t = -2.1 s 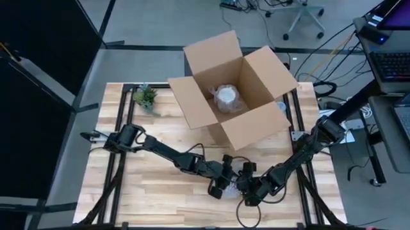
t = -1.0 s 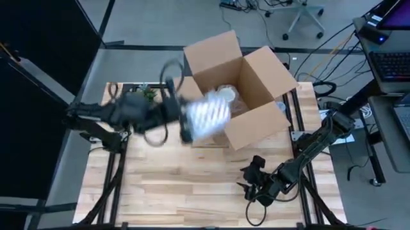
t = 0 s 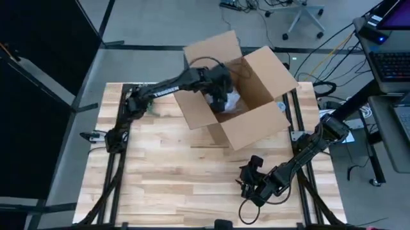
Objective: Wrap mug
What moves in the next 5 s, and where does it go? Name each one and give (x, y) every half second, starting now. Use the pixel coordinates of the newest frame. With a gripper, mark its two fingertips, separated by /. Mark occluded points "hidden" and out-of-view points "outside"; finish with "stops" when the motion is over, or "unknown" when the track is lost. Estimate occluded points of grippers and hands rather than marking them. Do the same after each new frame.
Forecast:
bubble-wrapped patterned mug: (225, 100) (223, 105) (222, 109) (220, 112) stops
left gripper: (225, 99)/(224, 95) (214, 98)/(213, 95) (202, 97)/(201, 95) (187, 98)/(187, 97) (175, 124)/(175, 123) (173, 141)/(173, 140) (175, 144)/(175, 143) (178, 146)/(178, 145) (179, 145)/(179, 143) stops
right gripper: (235, 180)/(240, 167) (236, 181)/(240, 168) (236, 182)/(240, 168) (237, 182)/(240, 169) (238, 183)/(240, 174) (235, 181)/(236, 180) (242, 169)/(242, 168) (248, 157)/(249, 156) (254, 149)/(255, 148) (260, 143)/(260, 142) (262, 139)/(262, 137)

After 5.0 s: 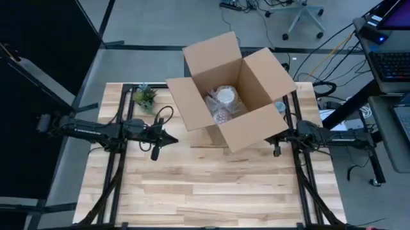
left gripper: (179, 142)/(179, 141) (168, 137)/(168, 136) (162, 132)/(162, 131) stops

